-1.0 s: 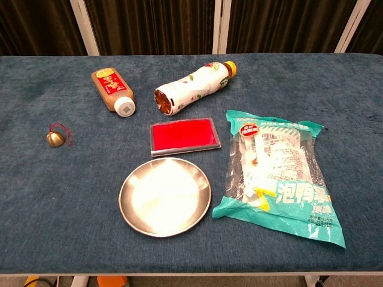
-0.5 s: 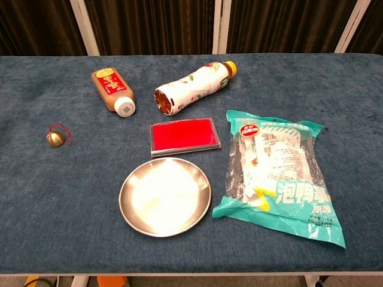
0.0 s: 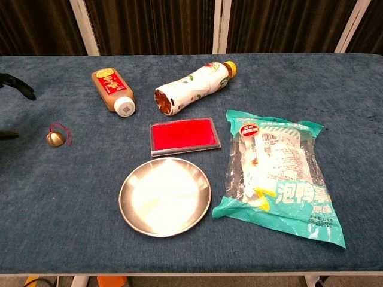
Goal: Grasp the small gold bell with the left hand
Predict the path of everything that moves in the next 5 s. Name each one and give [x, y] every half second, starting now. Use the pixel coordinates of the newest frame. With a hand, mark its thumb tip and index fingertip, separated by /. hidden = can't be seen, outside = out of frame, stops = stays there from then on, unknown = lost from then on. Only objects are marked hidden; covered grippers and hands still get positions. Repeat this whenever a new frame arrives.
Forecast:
small gold bell with red string: [56, 138] [56, 138] [56, 138] [56, 138] [56, 138] [56, 138] [56, 139] [55, 136] [43, 117] [34, 108] [39, 109]
left robot hand: [17, 135]/[34, 99] [43, 138]/[53, 114] [47, 138]/[55, 122] [50, 137]/[56, 126] [51, 136]/[55, 128] [51, 135]/[54, 130] [51, 134]/[53, 130] [50, 131]/[51, 128] [38, 112]/[39, 108] [29, 102]/[29, 99] [34, 103]/[33, 100]

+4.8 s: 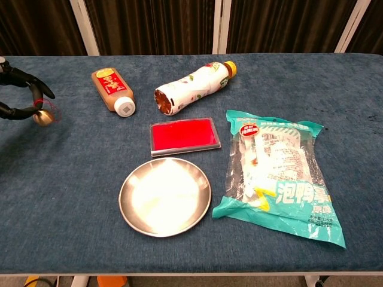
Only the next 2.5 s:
small gold bell with red string: [43, 117] [33, 98] [50, 116] [62, 131] [60, 134] [60, 135]
left robot hand: [38, 109]/[38, 107] [28, 93]/[27, 90] [44, 111]/[44, 108] [57, 126]/[58, 123] [56, 129]/[68, 112] outside

